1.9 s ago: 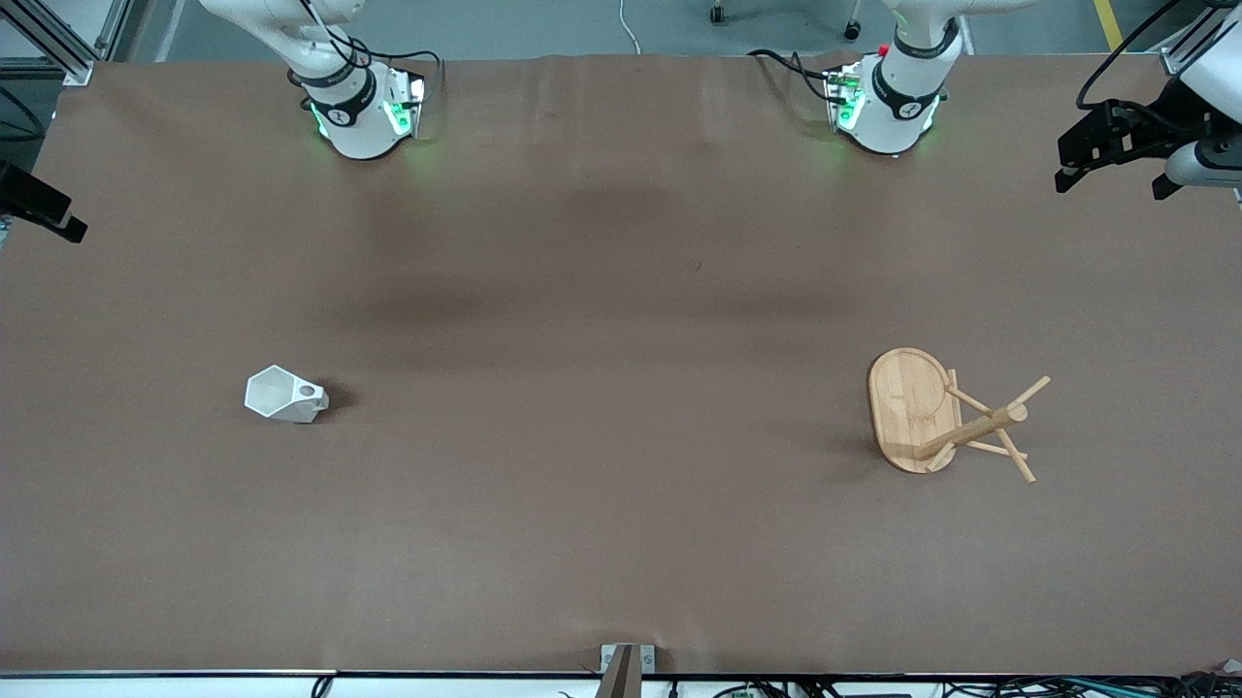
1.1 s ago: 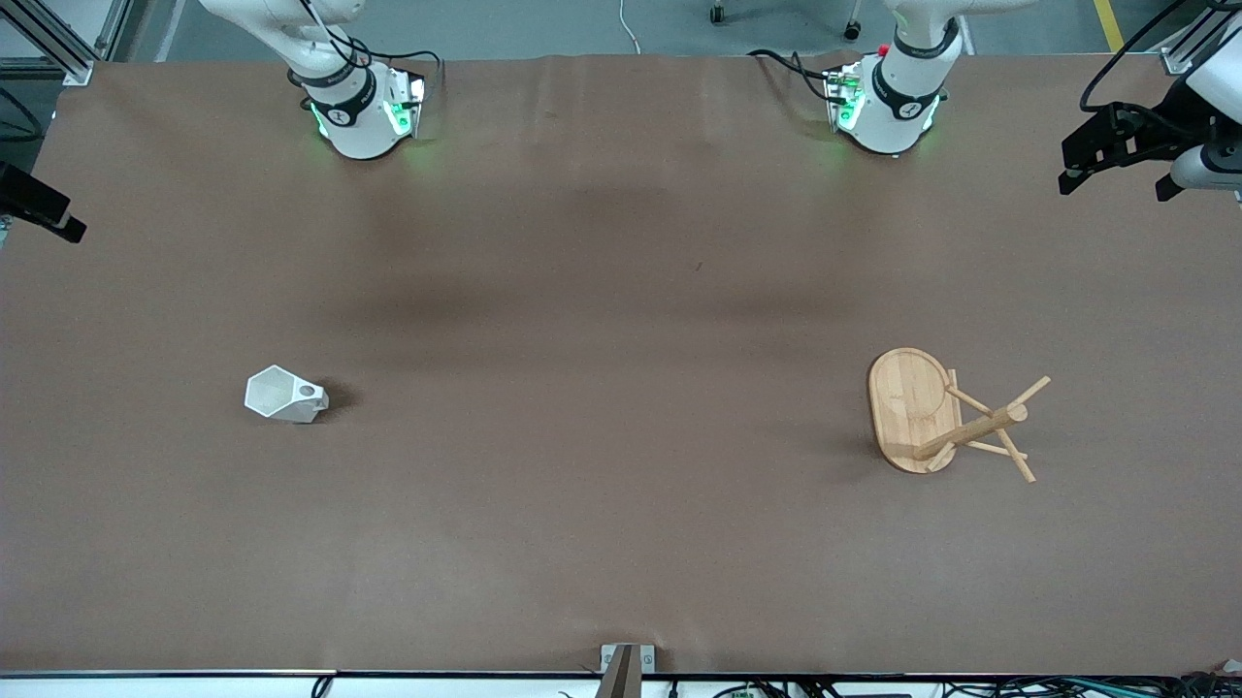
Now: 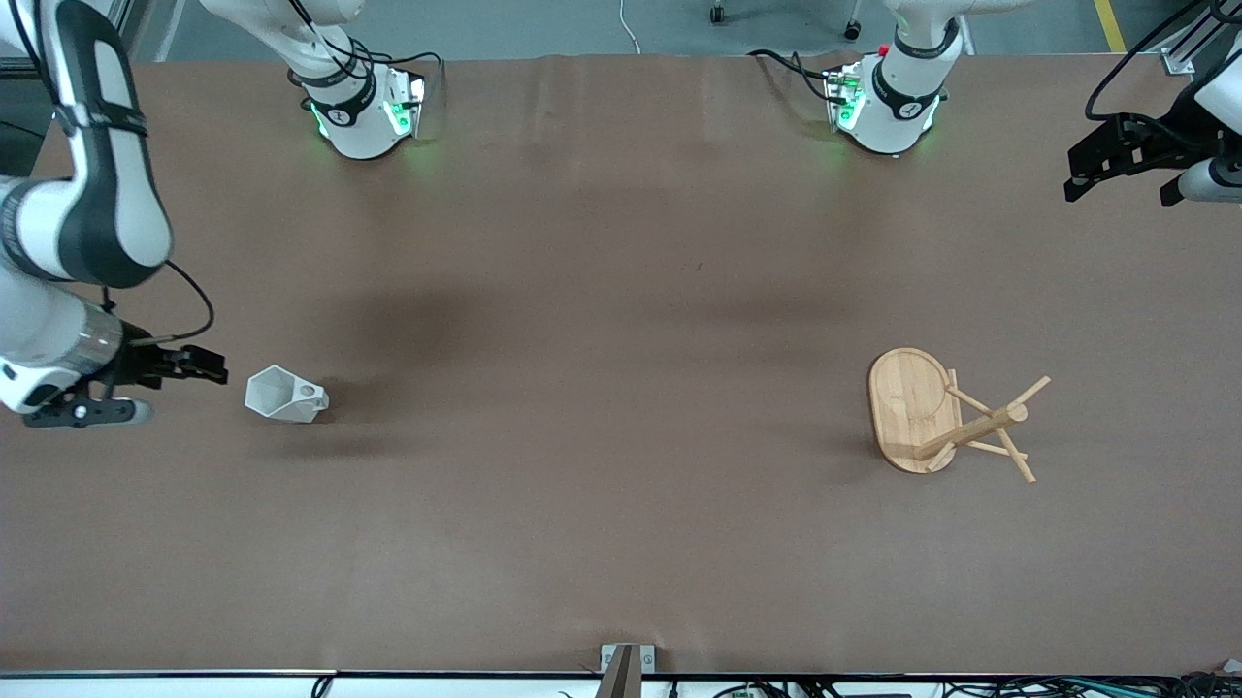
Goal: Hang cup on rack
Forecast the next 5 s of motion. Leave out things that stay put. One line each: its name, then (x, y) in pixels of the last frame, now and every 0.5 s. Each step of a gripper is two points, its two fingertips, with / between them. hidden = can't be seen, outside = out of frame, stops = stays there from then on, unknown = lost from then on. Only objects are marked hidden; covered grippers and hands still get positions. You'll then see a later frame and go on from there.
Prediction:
white faceted cup: (285, 394) (285, 394) (285, 394) (285, 393) (288, 389) (327, 380) (476, 347) (591, 304) (644, 279) stops
robot's left gripper: (1070, 195)/(1159, 199) (1067, 195)/(1155, 200) (1067, 196)/(1156, 200) (1071, 197)/(1159, 202) (1070, 197)/(1158, 203) (1050, 221)/(1135, 228) (980, 228)/(1057, 248) (794, 173)/(861, 216) (689, 162)/(743, 220) (682, 206)/(720, 272) (670, 233)/(704, 298)
robot's right gripper: (159, 381)/(220, 377) (210, 402)/(262, 394) (236, 400)/(269, 394) (251, 403)/(259, 402) (253, 397)/(256, 396) (292, 391)/(294, 391) (466, 357)/(467, 357) (587, 314)/(588, 313) (630, 290)/(631, 289) (636, 285)/(637, 284) (639, 282)/(640, 281)

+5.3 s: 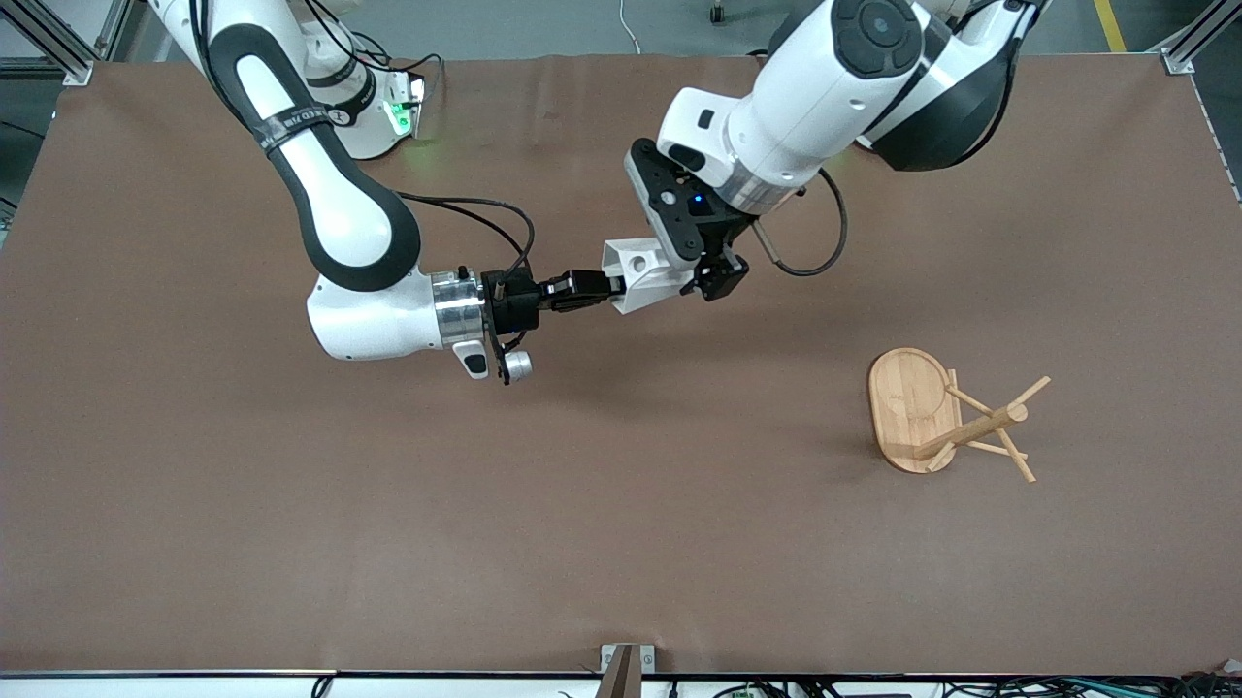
white faceted cup: (650, 271) (648, 274) (646, 275) (645, 275) (637, 274) (640, 284) (685, 305) (761, 334) (820, 355) (839, 367) (854, 375)
robot's left gripper: (655, 223)/(685, 288) (653, 236)/(681, 299) (653, 244)/(676, 296) (653, 245)/(674, 295) (649, 243)/(669, 294) (651, 248)/(677, 297) (690, 261)/(730, 298) (754, 290)/(805, 318) (815, 306)/(865, 334) (822, 333)/(866, 359) (842, 337)/(886, 360)
robot's right gripper: (639, 282)/(640, 281) (637, 284)/(638, 284) (636, 285)/(636, 284) (635, 285)/(637, 283) (576, 320)/(592, 305) (418, 368)/(458, 355) (235, 367)/(301, 361) (135, 286)/(213, 283) (49, 240)/(133, 246) (39, 241)/(121, 250) (28, 234)/(111, 244)

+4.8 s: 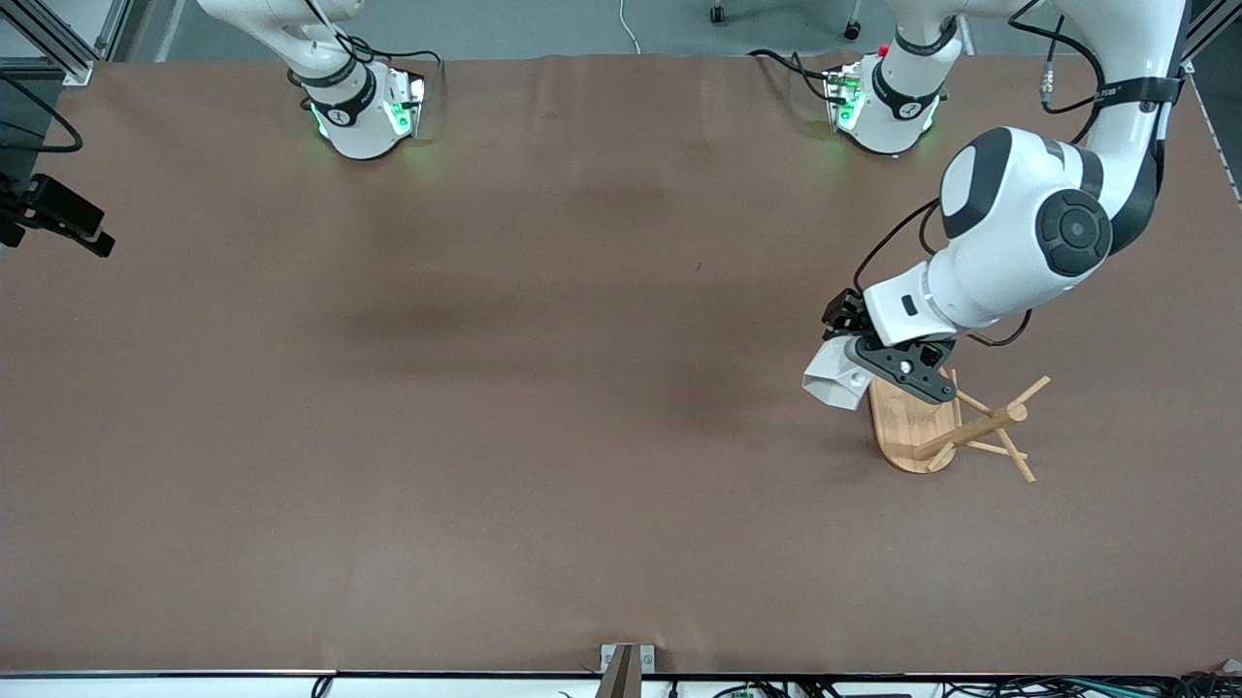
white faceted cup: (840, 372) (872, 378) (904, 383) (924, 388) (928, 392) (935, 397) (935, 401) (949, 427) stops
robot's left gripper: (831, 336)/(874, 360) (864, 342)/(908, 364) (891, 347)/(934, 370) (912, 352)/(956, 375) (916, 356)/(959, 378) (922, 362)/(966, 384) (921, 365)/(965, 387) (920, 363)/(976, 391) (924, 364)/(984, 388) (945, 327)/(1009, 348) (1042, 270)/(1123, 291)

